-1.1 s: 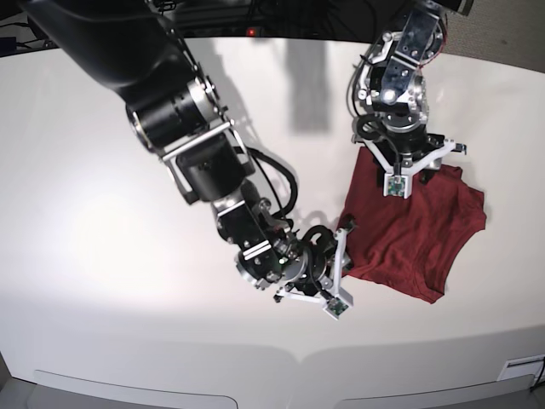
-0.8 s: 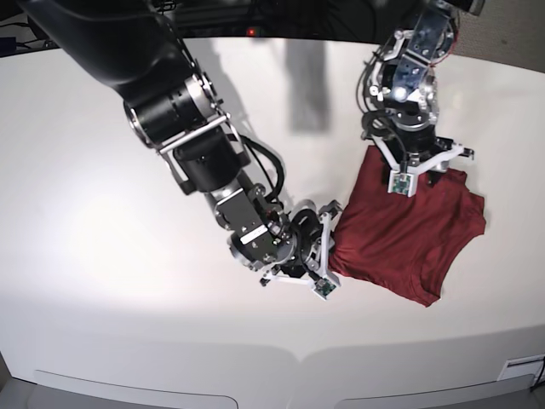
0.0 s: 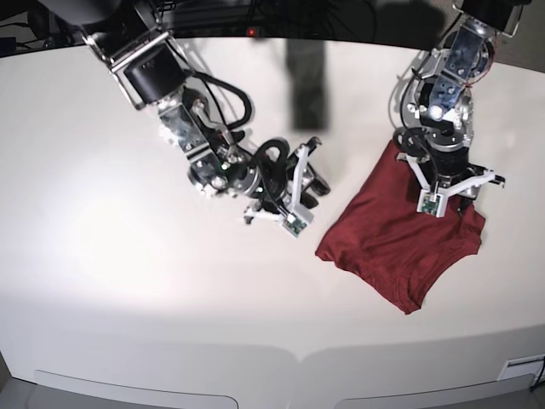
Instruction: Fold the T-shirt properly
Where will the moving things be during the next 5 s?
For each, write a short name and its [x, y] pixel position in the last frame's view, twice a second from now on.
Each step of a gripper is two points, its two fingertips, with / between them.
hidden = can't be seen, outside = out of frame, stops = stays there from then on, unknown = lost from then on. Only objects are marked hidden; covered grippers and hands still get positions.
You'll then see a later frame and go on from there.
dark red T-shirt: [404, 229] [404, 230] [400, 233] [382, 225] [360, 209] [361, 201] [362, 192] stops
robot's left gripper: [455, 214]/[438, 209] [445, 216]/[426, 213] [423, 198]/[405, 195] [423, 196]/[407, 190] [419, 194]/[402, 187] [435, 183]/[419, 175] [431, 221]/[413, 213] [474, 199]/[455, 192] [494, 102]/[476, 94] [499, 31]/[482, 24] outside
robot's right gripper: [333, 169]/[325, 181] [388, 248]/[378, 260] [358, 217]/[349, 228] [331, 170]/[322, 181] [333, 126]/[324, 138] [332, 127]/[324, 139] [335, 133]/[327, 147] [291, 194]/[278, 209] [183, 78]/[168, 91] outside outside

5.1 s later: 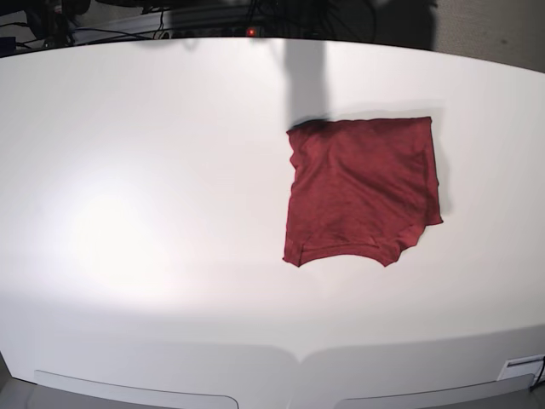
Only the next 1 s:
robot's right gripper: outside outside [188, 3]/[177, 7]

